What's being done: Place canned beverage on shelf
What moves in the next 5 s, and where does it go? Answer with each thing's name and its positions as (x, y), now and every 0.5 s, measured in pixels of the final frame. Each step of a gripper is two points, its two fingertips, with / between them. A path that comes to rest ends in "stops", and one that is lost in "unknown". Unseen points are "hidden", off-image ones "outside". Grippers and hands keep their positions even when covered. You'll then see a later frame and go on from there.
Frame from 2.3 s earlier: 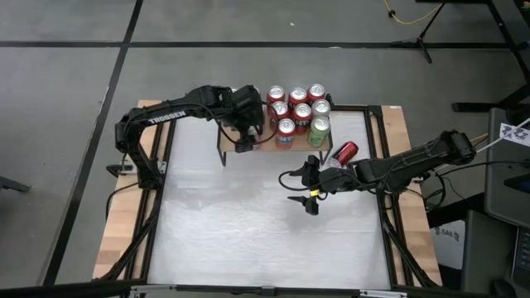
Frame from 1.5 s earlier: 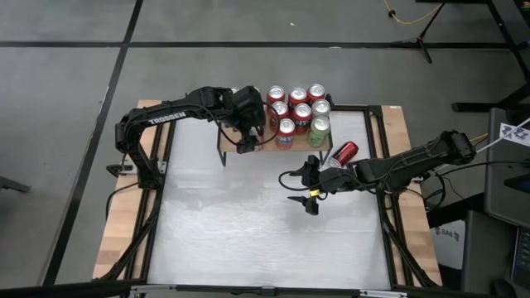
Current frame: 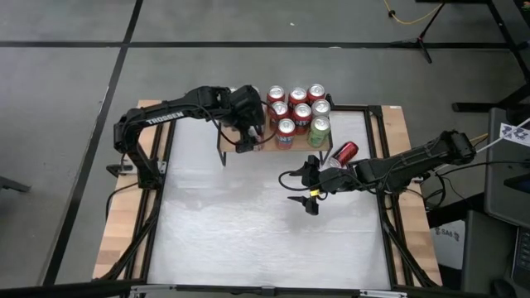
robot's left gripper: (256, 121)/(258, 142) (252, 118)/(255, 139) (234, 125)/(238, 145) (246, 142)/(248, 162) (249, 138)/(252, 158) (241, 156)/(242, 177) (244, 182)/(244, 202) (249, 192)/(247, 213) stops
robot's right gripper: (288, 197)/(290, 176) (288, 197)/(290, 176) (288, 197)/(290, 176) (288, 197)/(290, 176) (288, 197)/(290, 176) (299, 193)/(301, 172) (318, 183)/(326, 170) (341, 163)/(356, 162) (345, 152)/(360, 153) (354, 145)/(367, 156) (354, 140)/(365, 153)

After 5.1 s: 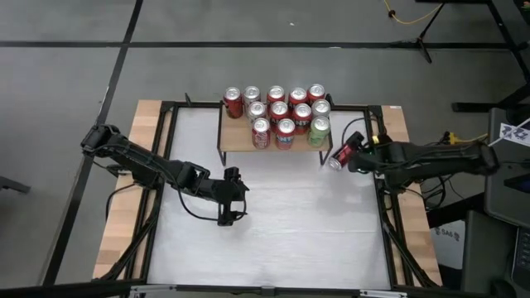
red soda can: (343, 156) (343, 156) (343, 156) (343, 156) (344, 157) (346, 159) (349, 162) (350, 168) (350, 171) (345, 172) (338, 170)
robot's right gripper: (352, 141)/(363, 154) (346, 142)/(355, 157) (345, 146)/(354, 160) (342, 148)/(353, 162) (341, 150)/(352, 163) (342, 154)/(352, 165) (345, 156)/(356, 165) (343, 161)/(356, 166) (339, 171)/(353, 174) (338, 166)/(350, 169) (335, 168)/(344, 169)

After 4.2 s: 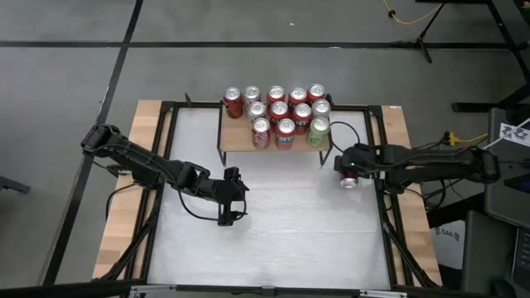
red soda can: (349, 172) (342, 171) (335, 170) (318, 181) (297, 196) (277, 210) (274, 211) (275, 208) (277, 206) stops
robot's left gripper: (249, 191)/(248, 213) (249, 191)/(248, 213) (250, 191)/(248, 213) (251, 192)/(254, 212) (254, 183)/(260, 203) (257, 185)/(264, 204) (257, 186)/(264, 205) (257, 186)/(265, 205) (259, 188)/(266, 207) (269, 182)/(277, 202) (270, 179)/(279, 198)
robot's right gripper: (339, 169)/(352, 172) (338, 165)/(349, 167) (327, 168)/(333, 168) (312, 191)/(314, 181) (287, 209)/(289, 194) (266, 223)/(268, 204) (264, 218)/(266, 200) (266, 216)/(269, 198) (269, 211)/(273, 194) (269, 208)/(274, 191) (268, 205)/(274, 189)

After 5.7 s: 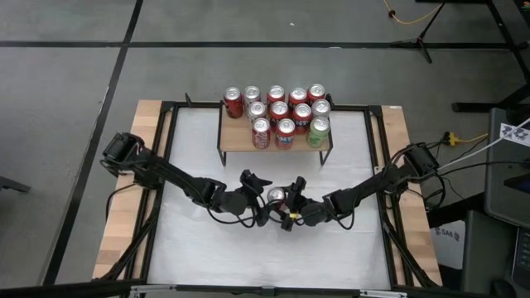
red soda can: (278, 201) (278, 200) (278, 200) (278, 200) (277, 200) (259, 173) (241, 145) (235, 133) (233, 124) stops
robot's left gripper: (273, 184)/(281, 203) (274, 184)/(283, 204) (276, 185)/(285, 204) (278, 186)/(285, 202) (278, 187)/(283, 202) (267, 176)/(271, 192) (238, 133)/(244, 150) (233, 112)/(240, 126) (232, 112)/(240, 125) (230, 111)/(239, 126) (229, 109)/(239, 125)
robot's right gripper: (269, 205)/(275, 189) (268, 204)/(275, 188) (268, 204)/(275, 188) (268, 204)/(275, 189) (268, 209)/(274, 190) (280, 204)/(286, 184) (282, 202)/(288, 182) (283, 208)/(287, 188) stops

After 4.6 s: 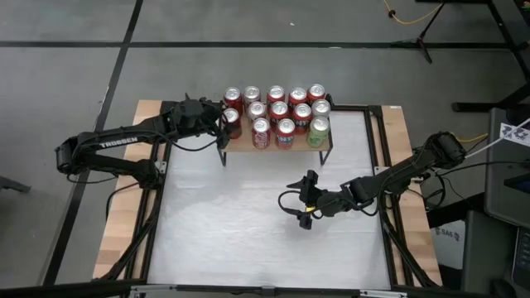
robot's left gripper: (230, 111)/(239, 126) (229, 109)/(239, 125) (222, 101)/(233, 118) (211, 110)/(216, 125) (197, 141)/(197, 148) (204, 155)/(204, 161) (209, 159)/(210, 164) stops
robot's right gripper: (283, 208)/(287, 187) (283, 208)/(287, 187) (283, 208)/(287, 187) (288, 199)/(290, 183) (320, 177)/(321, 169) (329, 175)/(330, 167) (342, 171)/(342, 164) (343, 170)/(343, 163) (338, 173)/(339, 165) (336, 163)/(338, 156) (332, 166)/(333, 159)

